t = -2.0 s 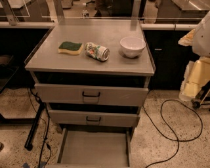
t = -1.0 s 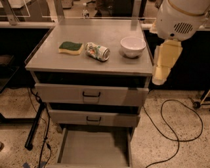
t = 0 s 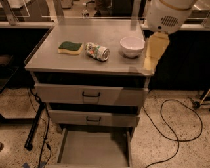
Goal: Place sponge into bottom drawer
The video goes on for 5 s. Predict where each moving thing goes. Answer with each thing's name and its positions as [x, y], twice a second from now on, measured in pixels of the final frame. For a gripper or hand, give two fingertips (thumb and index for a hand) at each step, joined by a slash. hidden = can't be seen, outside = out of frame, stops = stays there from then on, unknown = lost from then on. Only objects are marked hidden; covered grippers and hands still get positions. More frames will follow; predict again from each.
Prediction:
robot gripper: [147, 73]/[144, 25] [140, 65]/[139, 23] [133, 57]/[134, 21] [124, 49]/[126, 20] [111, 46]/[113, 19] [101, 44]/[103, 19] [99, 44]/[101, 19] [87, 42]/[89, 18] [78, 43]/[79, 20] [76, 44]/[77, 21] [69, 47]/[70, 24]

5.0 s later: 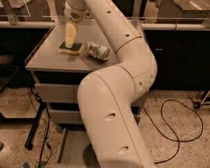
green and yellow sponge: [71, 48] [71, 48] [71, 48] [71, 48] [71, 48] [71, 48] [71, 48] [70, 48] [71, 48] [68, 43] [64, 33]
robot gripper: [69, 47]/[70, 24] [67, 52]/[68, 29] [69, 54]/[71, 32] [70, 56]/[73, 34] [70, 57]/[73, 36] [70, 59]/[74, 38] [70, 57]/[73, 41] [71, 55]/[73, 46] [72, 54]/[73, 47] [69, 49]/[71, 42] [66, 39]/[68, 32]

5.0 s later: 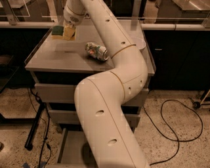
green and yellow sponge: [64, 33] [63, 33] [65, 32] [68, 30] [70, 29] [72, 28] [72, 33] [69, 47] [69, 48] [67, 63] [65, 85]
robot gripper: [66, 39]/[68, 32] [65, 40]/[67, 32] [67, 38]/[69, 31] [70, 37]/[71, 29] [71, 36]/[73, 28] [73, 36]/[75, 27] [72, 42]/[74, 32] [69, 56]/[72, 46] [69, 57]/[72, 47] [66, 72]/[69, 62] [62, 94]/[66, 85]

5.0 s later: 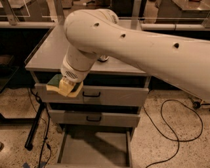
green and yellow sponge: [65, 85] [63, 95] [62, 106] [61, 118] [61, 129] [68, 135] [71, 137] [75, 143] [80, 147] [80, 148] [80, 150]
robot gripper: [62, 94]/[66, 85] [60, 104]/[64, 95] [59, 115]/[63, 106] [59, 126]/[63, 117] [59, 137]/[62, 129] [65, 142]/[69, 134] [69, 144]/[72, 136] [72, 150]/[76, 142] [76, 153]/[80, 146] [76, 154]/[80, 147] [76, 155]/[80, 149]
human hand: outside outside outside outside outside outside outside [112, 5]/[110, 8] [112, 10]/[110, 13] stops

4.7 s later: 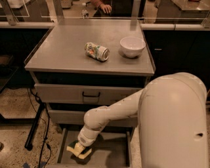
green and yellow sponge: [79, 150] [80, 151] [83, 150] [86, 150] [90, 149] [93, 148] [92, 148] [89, 147] [91, 149] [92, 151] [92, 152]
robot gripper: [76, 155]/[80, 148] [76, 155]/[80, 149] [79, 155]/[83, 149] [82, 154]/[87, 148] [86, 154]/[91, 147] [89, 153]/[94, 147] [88, 152]/[93, 146] [85, 151]/[91, 146] [87, 153]/[92, 147] [88, 155]/[93, 149] [88, 156]/[93, 150]

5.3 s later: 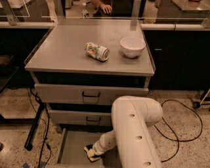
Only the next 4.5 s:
human hand: [112, 10]/[110, 13] [112, 5]/[110, 8] outside outside outside outside outside outside outside outside

